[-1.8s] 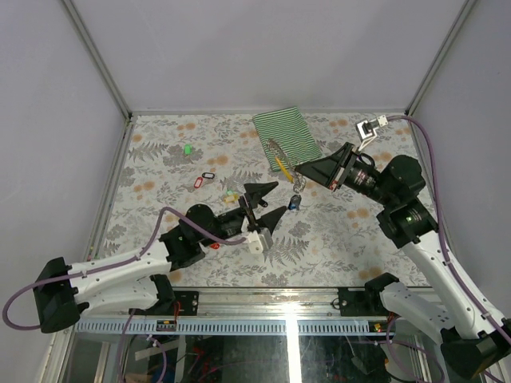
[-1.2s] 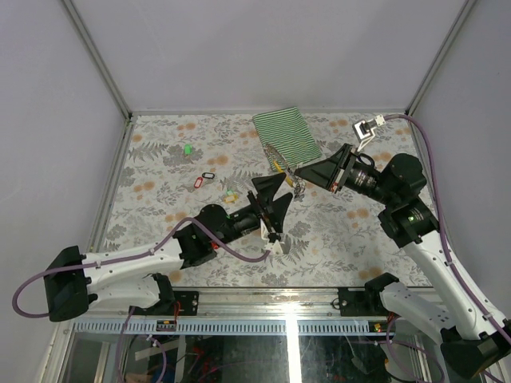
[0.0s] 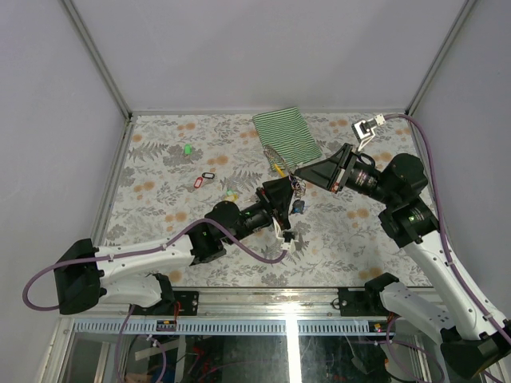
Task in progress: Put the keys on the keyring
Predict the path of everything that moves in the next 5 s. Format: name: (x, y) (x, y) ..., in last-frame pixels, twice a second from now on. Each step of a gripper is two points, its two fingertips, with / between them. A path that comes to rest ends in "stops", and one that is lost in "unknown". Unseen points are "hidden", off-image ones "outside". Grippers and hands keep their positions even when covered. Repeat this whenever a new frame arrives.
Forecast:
large keyring with yellow grip and keys: (286, 174) (280, 179) (273, 186) hidden hidden (250, 240) hidden (263, 214) (268, 214) (262, 223) (263, 217)
robot's left gripper: (295, 177)/(295, 181) (290, 182)/(291, 186) (283, 198)/(283, 203) (252, 229)/(252, 234) (244, 243)/(243, 248) (253, 251)/(252, 256) (259, 242)/(258, 247) (271, 233)/(271, 239) (281, 230)/(281, 236) (269, 239)/(269, 246) (271, 234)/(271, 240)
robot's right gripper: (296, 171)/(296, 171) (304, 163)/(310, 161) (325, 166)/(337, 163) (339, 170)/(352, 167) (339, 174)/(354, 171) (339, 176)/(354, 172) (343, 181)/(358, 175) (327, 197)/(339, 181) (314, 206)/(321, 190) (307, 216)/(308, 205) (292, 220)/(291, 209)

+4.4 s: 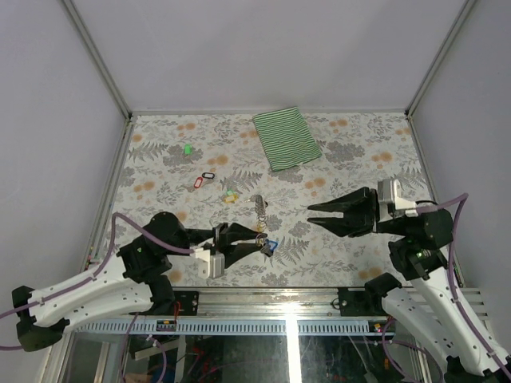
large keyring with yellow grip and keys: (262, 223) (263, 219) (257, 201) (260, 206) stops
robot's left gripper: (270, 240)/(269, 246) (271, 234)/(271, 240) (267, 214)/(268, 220) stops
robot's right gripper: (308, 216)/(308, 206) (294, 218)/(292, 207) (286, 216)/(285, 205) (277, 214)/(274, 203) (271, 216)/(268, 207) (267, 216)/(264, 208) (266, 214)/(264, 209) stops

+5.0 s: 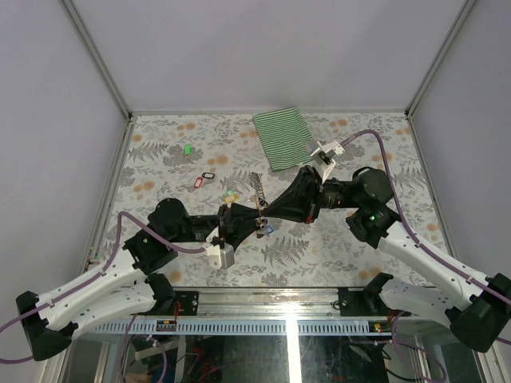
large keyring with yellow grip and keys: (259, 204) (263, 208) (267, 212) (275, 212) (277, 218) (282, 224) (279, 227) (273, 227) (275, 228) stops
robot's left gripper: (268, 215)/(269, 221) (267, 213)/(267, 219) (264, 211)/(266, 227) (252, 209)/(257, 229) (265, 201)/(268, 213) (268, 203)/(270, 214) (272, 205)/(274, 213) (275, 206)/(276, 213) (277, 206)/(278, 212) (279, 210)/(279, 210) (280, 211)/(280, 211)
robot's right gripper: (263, 212)/(263, 211) (268, 205)/(268, 205) (274, 198)/(274, 198) (281, 196)/(281, 196) (281, 205)/(281, 205) (281, 207)/(281, 207) stops

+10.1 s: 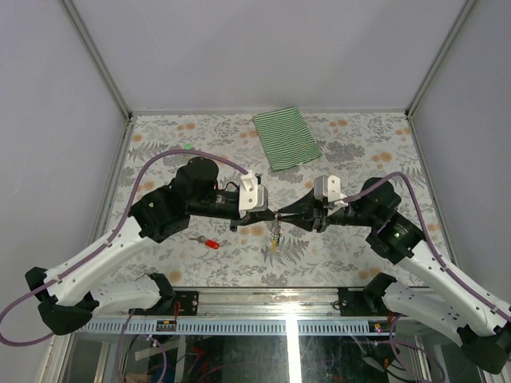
robot's left gripper: (276, 218)/(276, 218) (276, 218)/(276, 218) (271, 213)/(271, 219) (267, 209)/(268, 218) (270, 205)/(271, 215) (277, 208)/(277, 217) (279, 215)/(279, 215) (277, 214)/(277, 214) (274, 217)/(274, 217) stops

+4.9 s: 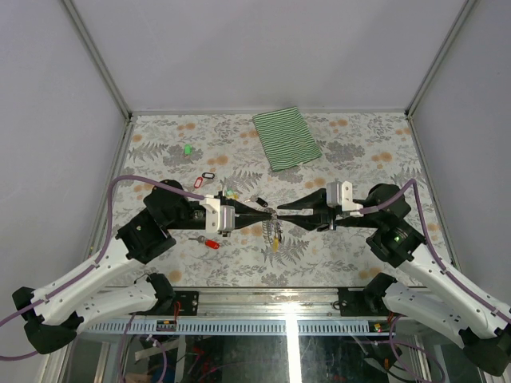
large keyring with yellow grip and keys: (271, 229) (273, 229) (274, 231) (273, 231) (277, 228) (281, 224) (285, 220) (287, 225) (289, 230) (291, 233) (291, 235)
robot's left gripper: (273, 217)/(273, 217) (275, 216)/(275, 217) (275, 217)/(275, 217) (275, 217)/(275, 217) (272, 207)/(272, 228) (251, 198)/(261, 221) (244, 192)/(265, 201) (228, 196)/(249, 197) (245, 189)/(259, 191) (253, 190)/(259, 191) (253, 191)/(258, 192)
robot's right gripper: (277, 216)/(278, 207) (277, 218)/(277, 210) (276, 218)/(276, 214) (276, 218)/(276, 215) (278, 216)/(278, 216) (287, 215)/(287, 215) (288, 207)/(288, 207) (294, 211)/(294, 211) (296, 215)/(296, 215) stops

